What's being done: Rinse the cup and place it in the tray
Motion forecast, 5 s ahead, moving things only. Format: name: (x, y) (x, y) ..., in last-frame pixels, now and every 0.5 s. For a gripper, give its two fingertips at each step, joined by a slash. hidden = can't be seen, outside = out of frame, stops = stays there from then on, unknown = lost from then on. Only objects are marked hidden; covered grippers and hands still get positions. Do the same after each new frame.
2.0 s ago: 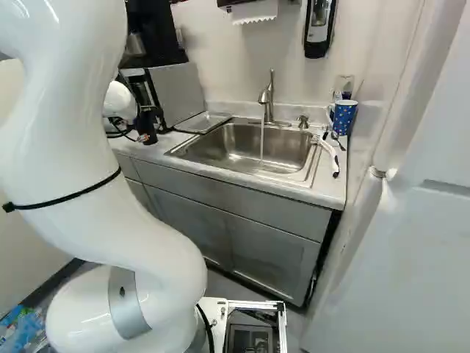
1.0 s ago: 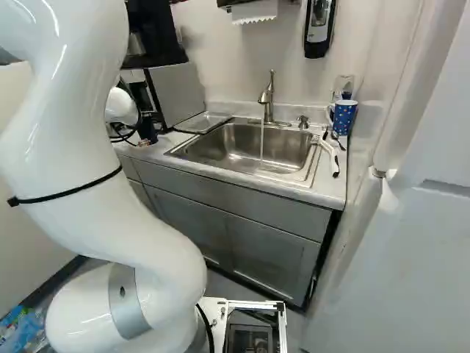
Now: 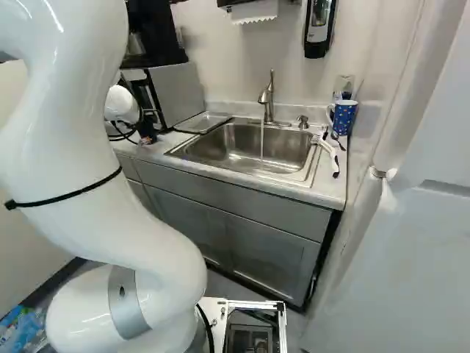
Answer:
black cup: (148, 127) (155, 121) (164, 117) (176, 114) (188, 111) (200, 109) (210, 107) (220, 109) (227, 113) (234, 116) (239, 122)
robot gripper: (139, 124)/(154, 121) (146, 118)/(162, 115) (156, 114)/(171, 112) (168, 111)/(184, 109) (180, 108)/(196, 106) (192, 105)/(208, 104) (202, 104)/(219, 102) (211, 105)/(228, 104) (218, 108)/(236, 107) (226, 111)/(244, 111) (230, 118)/(249, 118)

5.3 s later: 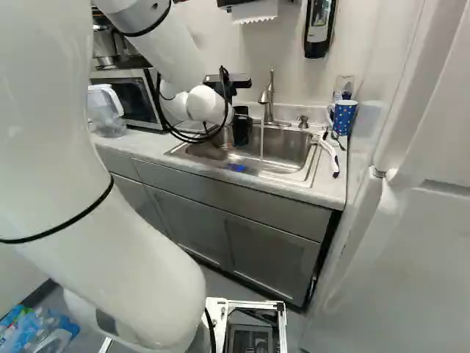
black cup: (241, 127) (247, 128) (252, 129) (258, 130) (262, 131) stops
robot gripper: (232, 123)/(250, 123) (238, 123)/(256, 123) (243, 124)/(262, 124) (249, 125)/(268, 125) (253, 126)/(272, 126) stops

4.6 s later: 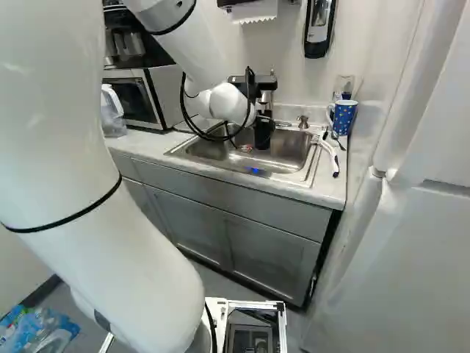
black cup: (263, 131) (263, 131) (263, 131) (263, 131) (263, 131) (260, 131) (256, 131) (251, 131) (239, 130) (232, 123) (227, 114)
robot gripper: (254, 126)/(272, 126) (254, 126)/(272, 126) (254, 126)/(272, 126) (254, 126)/(272, 126) (254, 126)/(272, 126) (251, 126)/(270, 126) (247, 126)/(266, 126) (242, 126)/(261, 126) (231, 126)/(249, 126) (223, 118)/(242, 118) (218, 110)/(236, 110)

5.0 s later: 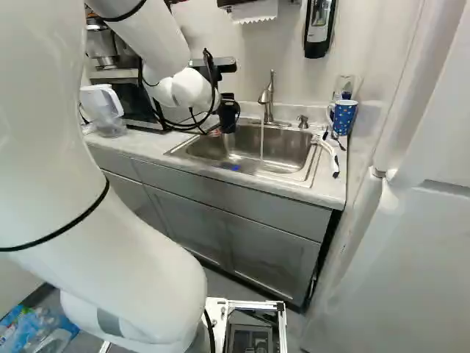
black cup: (227, 114) (224, 108) (221, 101) (220, 95) (219, 93) (219, 92) stops
robot gripper: (218, 110)/(236, 110) (215, 103)/(234, 103) (212, 97)/(231, 96) (210, 91)/(229, 90) (209, 89)/(229, 88) (210, 86)/(229, 89) (211, 84)/(228, 91) (213, 82)/(226, 95) (215, 81)/(224, 98) (218, 80)/(222, 99) (221, 79)/(219, 99)

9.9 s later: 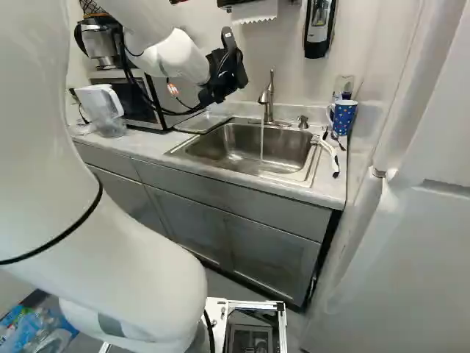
black cup: (219, 90) (218, 90) (218, 90) (218, 91) (219, 92) (218, 92) (214, 91) (209, 91) (202, 90) (199, 92) (200, 97)
robot gripper: (217, 80)/(222, 99) (215, 81)/(224, 97) (212, 83)/(226, 94) (210, 85)/(228, 91) (210, 87)/(229, 89) (209, 88)/(228, 87) (205, 87)/(224, 86) (199, 86)/(218, 85) (194, 86)/(211, 85) (191, 88)/(208, 87) (192, 94)/(209, 92)

